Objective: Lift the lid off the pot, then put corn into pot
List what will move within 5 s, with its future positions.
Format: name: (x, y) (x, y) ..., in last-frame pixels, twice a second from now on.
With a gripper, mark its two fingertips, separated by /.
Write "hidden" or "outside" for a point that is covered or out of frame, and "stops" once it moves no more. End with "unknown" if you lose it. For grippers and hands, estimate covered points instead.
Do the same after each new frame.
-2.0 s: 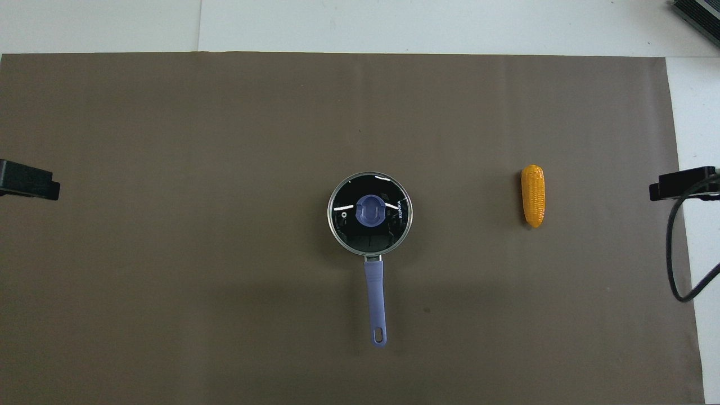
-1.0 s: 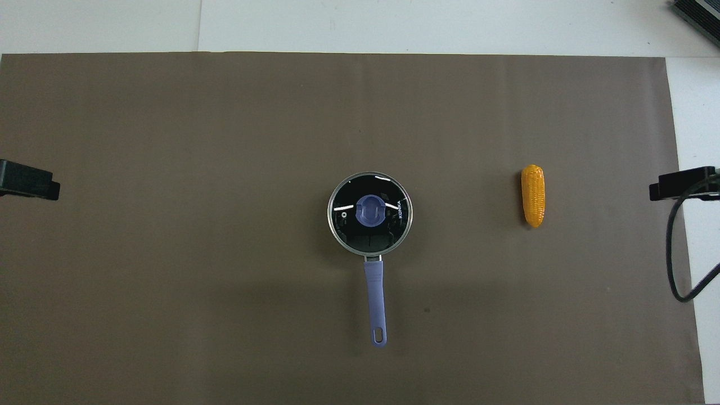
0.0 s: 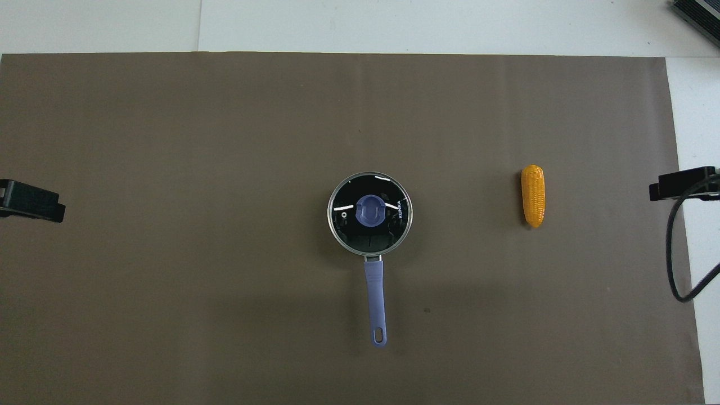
robot's left gripper: (54, 213)/outside (61, 213)/outside (67, 210)/outside (77, 203)/(5, 197) (112, 198)/(42, 187) (199, 191)/(135, 175) (302, 189)/(244, 177) (372, 195)/(322, 188) (393, 199)/(348, 193) (391, 208)/(347, 202) (389, 212)/(354, 208)

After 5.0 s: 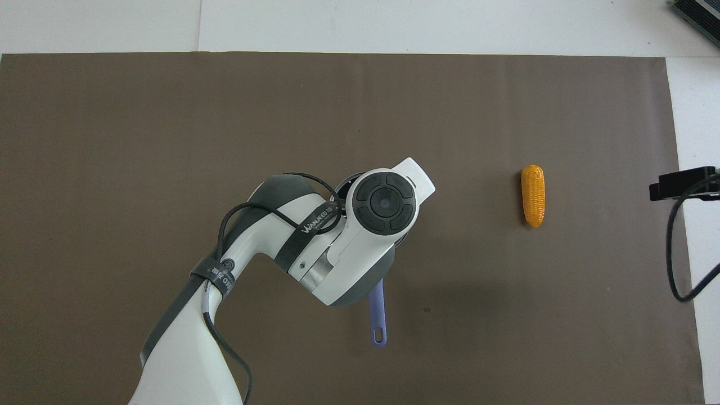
glass lid with blue knob: (370, 214) (370, 214) (369, 212) (344, 201) (289, 180) (238, 161) (161, 149) (133, 159) (136, 161) (151, 167) (160, 170)
robot's left gripper: (389, 212)/(354, 208) (378, 211)/(351, 207) (378, 209)/(351, 205) (359, 204)/(331, 200) (296, 173)/(268, 171) (229, 155)/(202, 150) (137, 151)/(110, 143) (132, 159)/(106, 150) (158, 164)/(133, 157) (163, 168)/(137, 161) (151, 150)/(108, 138)
robot's right gripper: outside/(656, 192) outside/(656, 192) outside/(656, 192) outside/(657, 192) (714, 194)/(648, 194) (707, 196)/(643, 196) (638, 186)/(586, 186) (586, 172)/(542, 173) (555, 181)/(516, 182) (533, 183)/(515, 184) (536, 168)/(519, 169)

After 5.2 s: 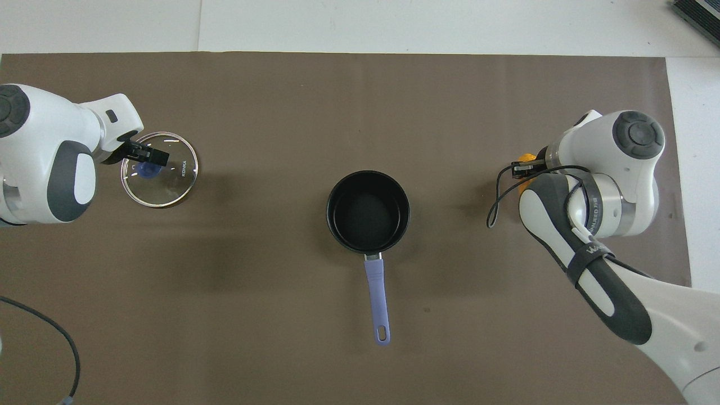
yellow corn cob: (531, 186) (511, 172) (397, 208) (374, 216) stops
robot's left gripper: (134, 139)/(84, 127) (69, 148)/(3, 133) (50, 189)/outside (36, 203)/outside stops
robot's right gripper: (539, 155)/(520, 156) (494, 158)/(474, 156) (407, 188)/(387, 186) (385, 197)/(366, 196) (377, 205)/(360, 205) (380, 206)/(361, 207) (391, 201)/(350, 202) (458, 172)/(411, 167) (562, 153)/(510, 151) (671, 165)/(612, 166) (704, 185)/(640, 186)

